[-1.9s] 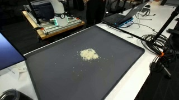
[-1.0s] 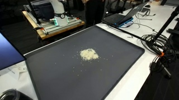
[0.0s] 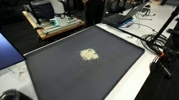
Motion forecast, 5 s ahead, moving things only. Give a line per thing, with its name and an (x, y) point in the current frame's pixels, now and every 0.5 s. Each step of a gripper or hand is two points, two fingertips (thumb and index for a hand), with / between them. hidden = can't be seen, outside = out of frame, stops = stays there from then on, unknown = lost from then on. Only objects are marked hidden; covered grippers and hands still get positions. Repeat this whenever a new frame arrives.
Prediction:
gripper: outside (87, 2)/(97, 2) (86, 9)/(96, 10) (87, 13)/(97, 14) (90, 13)/(101, 16) (93, 15)/(103, 18) (93, 16)/(103, 18) (95, 21)/(104, 25) (99, 30)/(108, 33) (99, 38)/(109, 39) (96, 45)/(106, 45)

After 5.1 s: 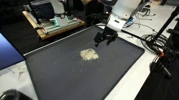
gripper: (96, 46)/(106, 45) (93, 51)/(104, 48) (91, 56)/(102, 52) (85, 56)/(96, 52) (77, 49)/(88, 45) (71, 45)/(82, 42) (73, 38)/(84, 35) (75, 31)/(86, 30) (80, 21)/(92, 20) (89, 16)/(100, 17) (94, 29)/(104, 28)

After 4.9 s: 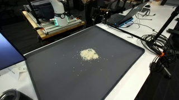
gripper: (94, 24)/(104, 24) (92, 39)/(102, 39) (88, 47)/(98, 47) (83, 49)/(93, 51) (84, 49)/(93, 52) (83, 50)/(92, 53) (83, 51)/(92, 54) (84, 51)/(93, 55) (86, 53)/(92, 55) (89, 54)/(90, 54) (89, 54)/(90, 54)

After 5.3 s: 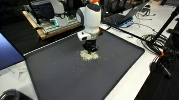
gripper: (89, 54)/(90, 54) (89, 54)/(89, 54) (87, 53)/(92, 54) (85, 47)/(95, 49) (89, 39)/(100, 42) (94, 35)/(105, 39) (98, 33)/(108, 36) (94, 29)/(104, 31) (85, 28)/(96, 29) (78, 32)/(89, 31) (74, 34)/(85, 32)

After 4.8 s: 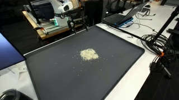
operator's hand: outside outside (88, 2)/(87, 5) (94, 3)/(94, 7) (100, 3)/(101, 9) outside (87, 2)/(85, 5) (87, 2)/(84, 4) (86, 1)/(84, 3) stops
gripper: (76, 33)/(87, 31) (72, 37)/(83, 35) (70, 46)/(81, 43) (70, 51)/(81, 48) (72, 55)/(85, 51) (81, 55)/(94, 51) (86, 52)/(98, 49) (97, 48)/(106, 46) (102, 44)/(110, 44) (103, 43)/(111, 43) (98, 39)/(107, 39)

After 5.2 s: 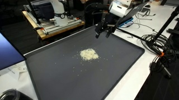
gripper: (97, 38)/(106, 38) (90, 37)/(100, 36) (78, 40)/(88, 40) (77, 41)/(87, 43) (82, 40)/(91, 42) (86, 41)/(95, 43) (86, 44)/(96, 48) (86, 47)/(95, 50) (86, 48)/(95, 52) (86, 49)/(94, 53) (88, 51)/(93, 53)

